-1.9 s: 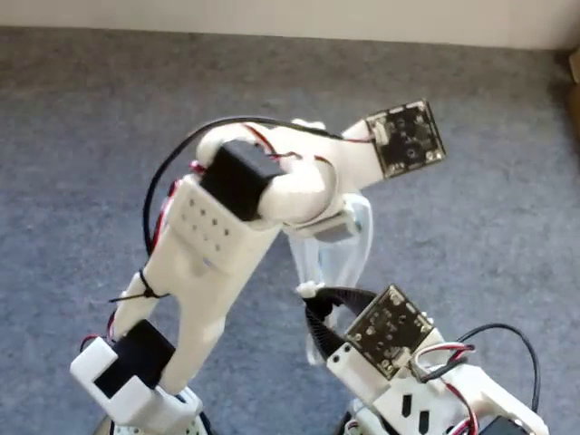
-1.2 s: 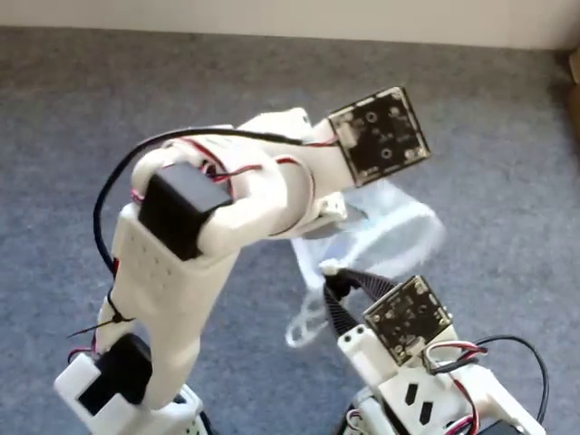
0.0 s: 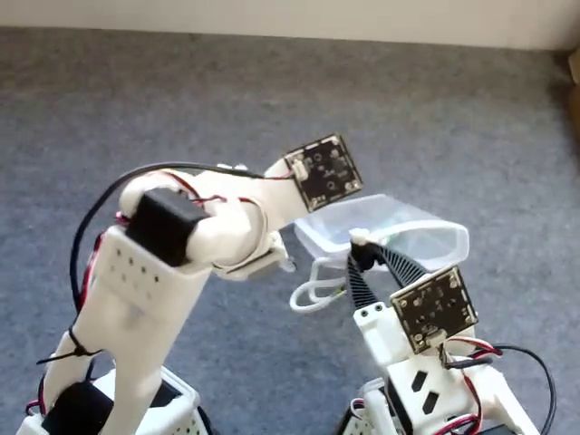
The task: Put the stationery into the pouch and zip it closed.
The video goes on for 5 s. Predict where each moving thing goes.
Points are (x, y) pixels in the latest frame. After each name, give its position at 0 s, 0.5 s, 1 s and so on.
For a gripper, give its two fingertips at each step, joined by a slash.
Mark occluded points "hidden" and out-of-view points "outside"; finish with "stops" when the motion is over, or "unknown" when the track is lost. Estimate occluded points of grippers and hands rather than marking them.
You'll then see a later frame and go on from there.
clear zippered pouch: (380, 238) (379, 236) (384, 234) (391, 233) (396, 231) (394, 217) (379, 186) (364, 181) (358, 186) stops
green and white glue stick: (384, 235) (387, 235) (389, 233) (391, 231) (394, 230) (399, 207) (382, 177) (369, 172) (364, 174) stops
left gripper: (295, 268)/(265, 227) (303, 265)/(284, 228) (314, 258)/(297, 230) (335, 273)/(324, 239) (346, 265)/(336, 245) (345, 250)/(341, 241) (336, 224)/(331, 217) (323, 220)/(318, 214) (318, 223)/(314, 217) stops
right gripper: (351, 249)/(370, 243) (343, 245)/(365, 238) (345, 244)/(367, 237) (346, 245)/(368, 237) (350, 246)/(372, 237) (357, 245)/(380, 233) (395, 190)/(417, 189) (438, 172)/(449, 172) (408, 197)/(426, 196) (354, 221)/(382, 214) (362, 206)/(385, 200)

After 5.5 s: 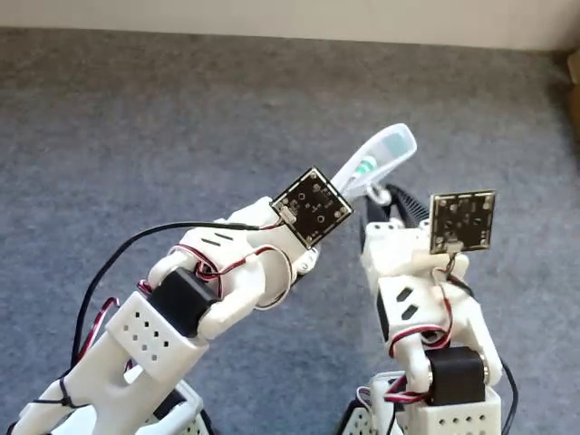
clear zippered pouch: (360, 179) (364, 182) (371, 188) (367, 188) (348, 179) (326, 211) (305, 243) (287, 269) stops
green and white glue stick: (362, 169) hidden hidden hidden hidden hidden hidden hidden (312, 261) stops
left gripper: (319, 221)/(314, 216) (322, 223)/(317, 217) (326, 223)/(322, 217) (319, 222)/(314, 217) (298, 217)/(294, 212) (297, 247)/(280, 223) (295, 277)/(267, 233) (280, 289)/(249, 241) (222, 244)/(214, 240) (197, 253)/(190, 250) (175, 260)/(167, 258)
right gripper: (370, 192)/(387, 185) (412, 168)/(433, 163) (448, 159)/(469, 156) (452, 185)/(498, 201) (436, 218)/(494, 227) (431, 225)/(486, 235) (426, 231)/(479, 243) (421, 237)/(464, 248) (413, 243)/(422, 244) (391, 259)/(398, 258) (379, 277)/(386, 276)

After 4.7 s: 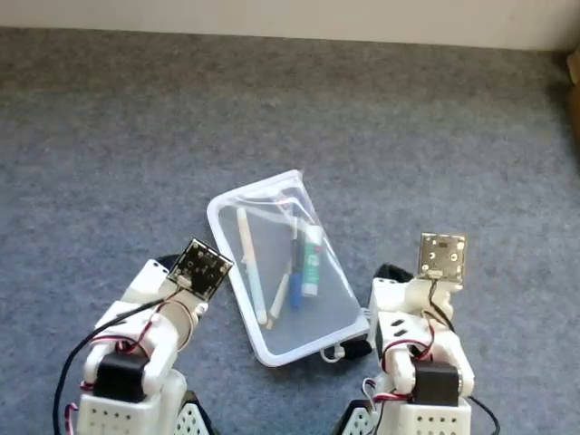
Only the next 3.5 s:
left gripper: (188, 256)/(180, 255) (166, 262)/(159, 260) (169, 281)/(161, 279) (166, 286)/(159, 285) stops
right gripper: (382, 266)/(389, 264) (377, 285)/(384, 284) (376, 291)/(383, 290) (374, 299)/(382, 298) stops

